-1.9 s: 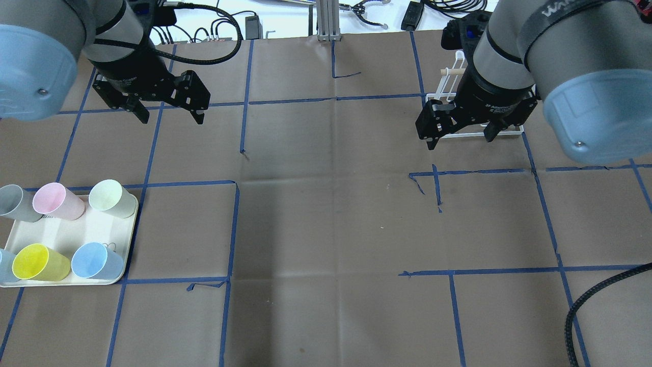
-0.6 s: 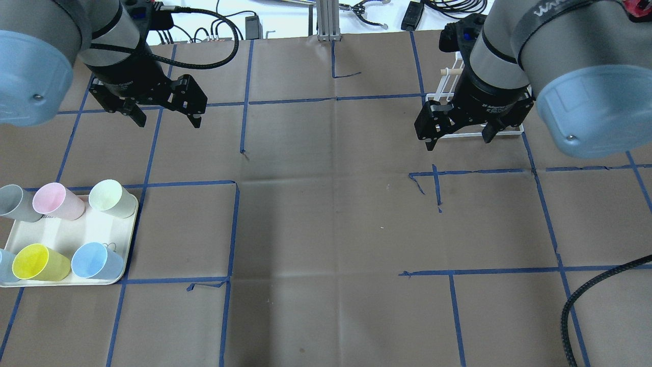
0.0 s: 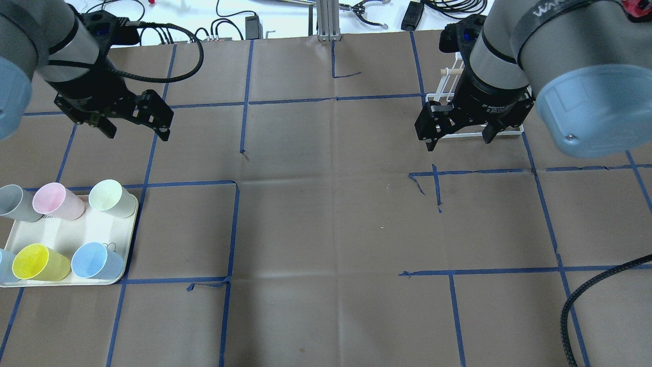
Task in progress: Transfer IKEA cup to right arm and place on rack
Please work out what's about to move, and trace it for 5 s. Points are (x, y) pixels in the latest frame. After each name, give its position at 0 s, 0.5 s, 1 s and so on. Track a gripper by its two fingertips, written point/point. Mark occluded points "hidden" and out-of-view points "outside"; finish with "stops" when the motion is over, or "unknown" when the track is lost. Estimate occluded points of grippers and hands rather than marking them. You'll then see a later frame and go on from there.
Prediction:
white cup: (113, 199) (113, 199) (113, 199) (113, 199) (113, 199) (113, 199) (113, 200) (110, 199) (93, 181) (69, 151) (84, 98)
robot's left gripper: (116, 135)/(166, 137) (65, 169)/(111, 171) (47, 183)/(90, 185) (83, 194)/(121, 196) (96, 197)/(132, 198) (104, 199)/(139, 200) (107, 199)/(140, 198) (118, 197)/(129, 197) (109, 184)/(110, 184) (83, 142)/(84, 142) (95, 90)/(96, 90)
robot's right gripper: (430, 147)/(482, 140) (430, 147)/(482, 140) (430, 147)/(482, 140) (430, 147)/(482, 140) (430, 147)/(481, 141) (429, 147)/(480, 141) (428, 147)/(479, 141) (428, 147)/(479, 141) (427, 146)/(479, 140) (410, 125)/(460, 126) (378, 89)/(423, 104)

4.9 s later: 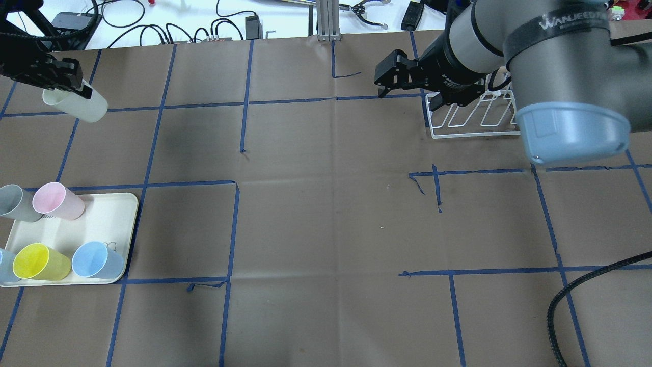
white cup: (76, 102) (140, 69) (207, 55) (242, 65) (269, 77) (286, 83) (298, 86) (304, 88) stops
robot's left gripper: (89, 94)/(90, 94) (149, 61)/(150, 61) (215, 57)/(215, 57) (251, 74)/(252, 74) (276, 90)/(276, 91) (291, 92)/(291, 92) (307, 97)/(307, 98) (311, 98)/(312, 99) stops
robot's right gripper: (381, 93)/(427, 106) (356, 69)/(394, 94) (343, 59)/(367, 93) (348, 52)/(361, 89) (351, 58)/(361, 95) (343, 65)/(352, 102) (340, 58)/(338, 101) (343, 57)/(337, 100) (330, 69)/(326, 111) (321, 61)/(318, 104) (317, 65)/(314, 107)

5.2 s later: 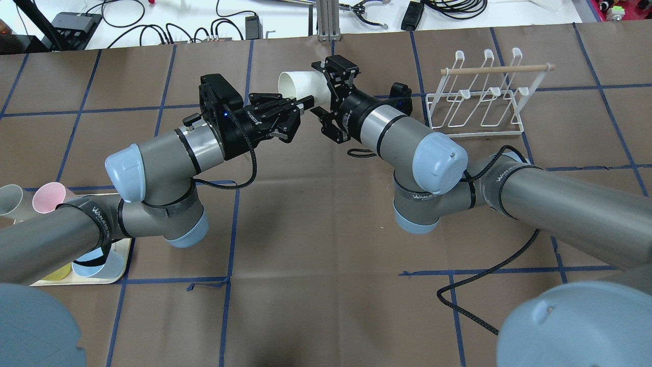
white cup: (307, 88) (307, 88) (306, 88) (306, 89) (306, 89) (321, 85) (350, 76) (394, 44) (434, 21) (456, 17) (475, 16)
robot's left gripper: (312, 98)/(313, 99) (313, 99)/(313, 99) (312, 98)/(314, 99) (309, 95)/(316, 101) (290, 87)/(313, 103) (238, 85)/(266, 99) (214, 81)/(242, 85) (210, 74)/(243, 69) (193, 88)/(235, 83) (163, 116)/(211, 111) (145, 119)/(196, 119)
robot's right gripper: (316, 66)/(313, 106) (314, 68)/(312, 102) (313, 69)/(311, 99) (313, 69)/(311, 99) (313, 69)/(311, 99) (323, 63)/(324, 92) (351, 51)/(369, 69) (384, 23)/(412, 27) outside outside (461, 9)/(491, 6)

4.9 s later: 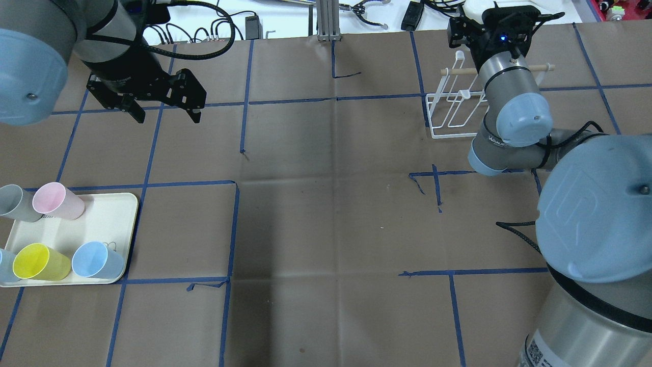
white cup: (475, 15) (476, 20) (473, 27) (469, 32) (466, 36) (464, 39) (462, 43) (454, 66) stops
light blue cup: (98, 261) (98, 261) (98, 261) (98, 261) (98, 261) (98, 261) (98, 261) (98, 261) (98, 261) (97, 262) (84, 259)
robot's left gripper: (147, 119)/(197, 119) (145, 125)/(196, 127) (116, 146)/(166, 145) (74, 207)/(123, 205) (45, 251)/(92, 249) (43, 254)/(89, 253) (64, 255)/(107, 254) (83, 260)/(123, 259) (89, 264)/(128, 263) (96, 264)/(121, 263) (97, 261)/(98, 261)
robot's right gripper: (460, 7)/(491, 5) (463, 13)/(493, 10) (460, 20)/(489, 17) (457, 24)/(485, 21) (454, 27)/(483, 24) (452, 30)/(480, 27) (451, 33)/(478, 31) (445, 36)/(481, 33) (443, 36)/(481, 33) (437, 12)/(479, 7) outside

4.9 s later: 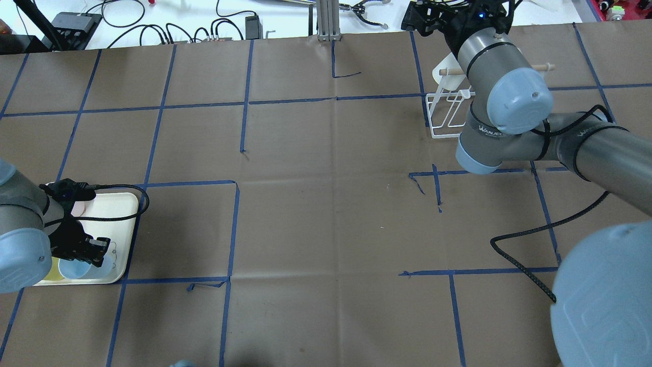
light blue cup: (87, 263) (64, 227) (48, 167) (64, 109) (110, 66) (159, 34) (205, 26) (243, 33) (270, 57) (293, 69) (303, 73)
robot's left gripper: (99, 263)/(100, 263) (76, 231)/(78, 231) (57, 165)/(59, 165) (69, 106)/(70, 106) (111, 61)/(112, 61) (167, 36)/(167, 36) (211, 34)/(211, 35) (247, 42)/(248, 43) (277, 74)/(278, 75) (299, 85)/(299, 85) (306, 88)/(307, 89)
robot's right gripper: outside (398, 11)/(436, 21) (370, 28)/(393, 55) (355, 40)/(370, 74) (351, 48)/(361, 86) (342, 57)/(350, 96) (341, 61)/(348, 99) (344, 59)/(351, 98) (347, 57)/(354, 96) (347, 53)/(350, 95) (335, 48)/(338, 91)

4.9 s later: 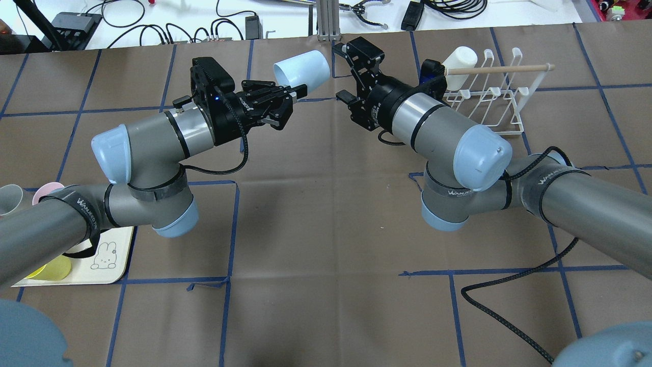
light blue cup: (303, 72) (306, 75) (308, 76) (310, 76) (310, 76) (310, 76) (310, 76) (310, 76) (310, 77) (343, 55) (381, 41)
robot's left gripper: (306, 88)/(306, 88) (310, 90)/(311, 90) (314, 91)/(315, 92) (315, 91)/(315, 92) (315, 90)/(315, 91) (315, 90)/(315, 91) (313, 88)/(316, 91) (302, 81)/(321, 97) (268, 74)/(294, 89) (218, 68)/(243, 75) (187, 58)/(215, 55)
robot's right gripper: (337, 49)/(339, 91) (322, 50)/(327, 92) (317, 50)/(322, 92) (315, 52)/(320, 93) (314, 52)/(319, 92) (313, 55)/(317, 86) (312, 55)/(316, 85) (312, 55)/(317, 85) (313, 54)/(317, 84) (343, 31)/(346, 61) (382, 17)/(396, 37)

